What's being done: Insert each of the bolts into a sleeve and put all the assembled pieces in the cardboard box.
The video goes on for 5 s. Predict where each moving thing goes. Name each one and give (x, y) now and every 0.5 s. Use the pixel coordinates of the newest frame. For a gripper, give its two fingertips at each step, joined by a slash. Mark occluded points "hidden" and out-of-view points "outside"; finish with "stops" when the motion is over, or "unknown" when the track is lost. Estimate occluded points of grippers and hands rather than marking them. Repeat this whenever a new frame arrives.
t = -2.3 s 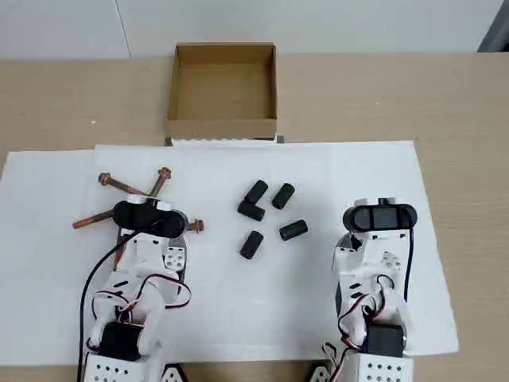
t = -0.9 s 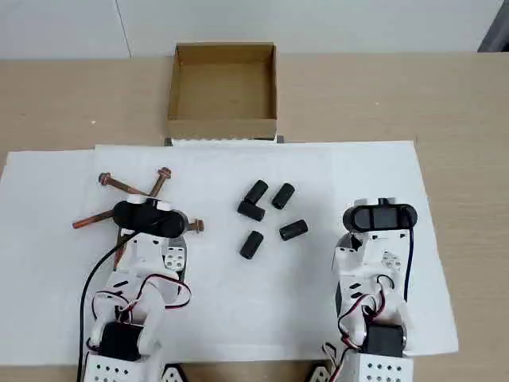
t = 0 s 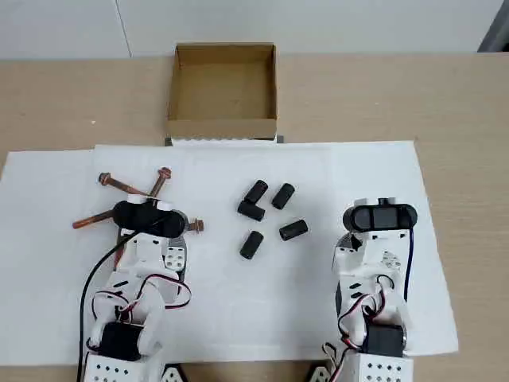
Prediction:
left gripper: (169, 232)/(176, 233) (169, 232)/(176, 233) (169, 232)/(176, 233) (169, 232)/(176, 233) (174, 233)/(181, 234) (163, 231)/(170, 232) (144, 226)/(151, 227) (138, 216)/(144, 216) (131, 205)/(138, 205) stops
right gripper: (349, 234)/(355, 233) (349, 234)/(355, 233) (348, 234)/(354, 233) (348, 226)/(355, 225) (354, 211)/(361, 211) (347, 202)/(354, 204) (331, 199)/(341, 202) (318, 205)/(336, 211) (304, 211)/(331, 219) (282, 219)/(312, 227) (271, 221)/(300, 229)

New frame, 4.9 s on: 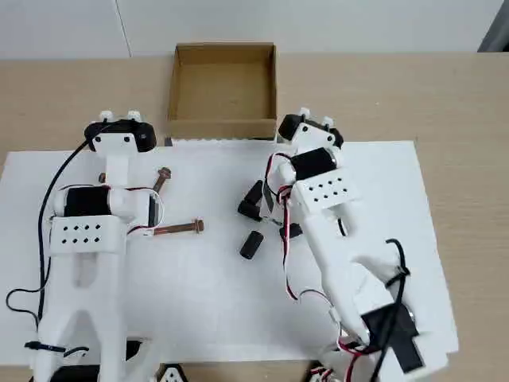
black cylindrical sleeve: (293, 230) (293, 230) (299, 228) (304, 225) (301, 221) (303, 209) (327, 210) (330, 215) stops
left gripper: (131, 207)/(138, 207) (131, 207)/(138, 207) (132, 211)/(139, 211) (133, 216)/(140, 216) (133, 216)/(140, 216) (132, 213)/(139, 213) (129, 208)/(143, 213) (147, 207)/(152, 218) (168, 209)/(169, 225) (191, 217)/(190, 235) (188, 220)/(188, 235)
right gripper: (270, 220)/(299, 228) (274, 221)/(303, 232) (282, 220)/(306, 231) (289, 220)/(309, 230) (292, 219)/(308, 229) (294, 207)/(311, 216) (318, 209)/(336, 215) (321, 217)/(338, 217) (322, 221)/(340, 218) stops

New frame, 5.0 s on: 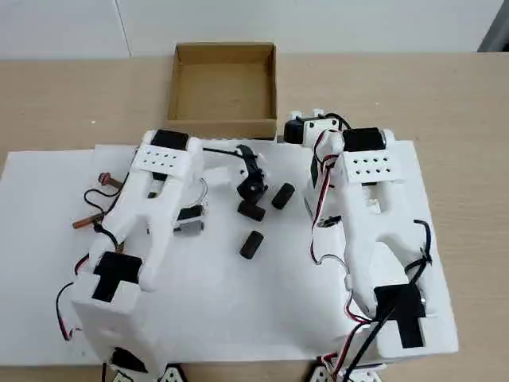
black cylindrical sleeve: (331, 218) (331, 218) hidden hidden (338, 215) (336, 216) (292, 225) (266, 228) hidden hidden hidden
copper-colored bolt: (176, 228) (176, 228) hidden hidden (197, 196) (200, 198) (206, 193) (208, 179) (207, 189) (213, 196) (220, 204)
left gripper: (188, 220)/(188, 235) (187, 224)/(188, 234) (198, 216)/(201, 224) (208, 207)/(214, 215) (200, 178)/(208, 182) (196, 178)/(205, 178) (192, 176)/(203, 170) (191, 167)/(202, 158) (189, 177)/(200, 167) (196, 183)/(206, 174) (202, 190)/(212, 181)
right gripper: (322, 222)/(340, 217) (322, 222)/(340, 217) (326, 212)/(344, 208) (330, 203)/(348, 199) (329, 219)/(347, 216) (326, 222)/(344, 220) (283, 229)/(301, 223) (258, 234)/(275, 224) (247, 242)/(263, 231) (243, 247)/(258, 236) (239, 253)/(254, 241)

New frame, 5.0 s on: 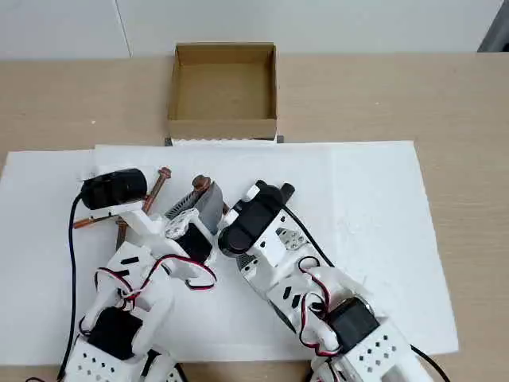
black cylindrical sleeve: hidden hidden hidden hidden hidden (270, 160) (256, 107) (242, 83) (239, 94) hidden (266, 95)
copper-colored bolt: (220, 204) (240, 225) hidden hidden hidden (270, 162) (257, 111) (243, 88) (240, 96) hidden (266, 98)
left gripper: (202, 190)/(212, 181) (223, 212)/(233, 205) (227, 217)/(237, 211) (223, 213)/(243, 213) (180, 197)/(188, 194) (152, 210)/(159, 209) (148, 223)/(155, 223) (149, 230)/(155, 230) stops
right gripper: (239, 253)/(254, 241) (238, 254)/(253, 242) (238, 253)/(253, 241) (238, 253)/(253, 241) (241, 247)/(257, 235) (258, 180)/(275, 173) (248, 116)/(265, 111) (235, 91)/(251, 86) (230, 94)/(250, 88) (237, 103)/(262, 97) (251, 118)/(276, 117)

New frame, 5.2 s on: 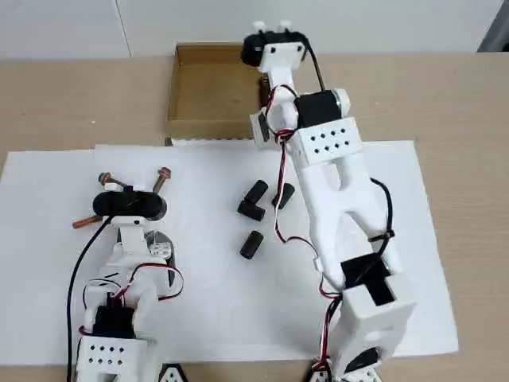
black cylindrical sleeve: (283, 196) (283, 196) (283, 196) (284, 196) (284, 196) (280, 187) (272, 172) hidden (336, 229) (335, 236) (334, 247)
left gripper: (149, 232)/(155, 231) (149, 232)/(155, 231) (149, 232)/(155, 231) (149, 232)/(155, 231) (149, 232)/(155, 231) (149, 232)/(155, 231) (149, 232)/(155, 231) (149, 232)/(155, 231) (145, 221)/(151, 221) (143, 207)/(149, 206) (142, 189)/(149, 189)
right gripper: (256, 125)/(282, 126) (264, 171)/(292, 179) (265, 189)/(293, 198) (268, 192)/(293, 200) (274, 194)/(293, 200) (271, 186)/(289, 191) (263, 171)/(281, 176) (272, 149)/(293, 149) (309, 204)/(331, 208) (323, 231)/(345, 235) (322, 240)/(343, 240)

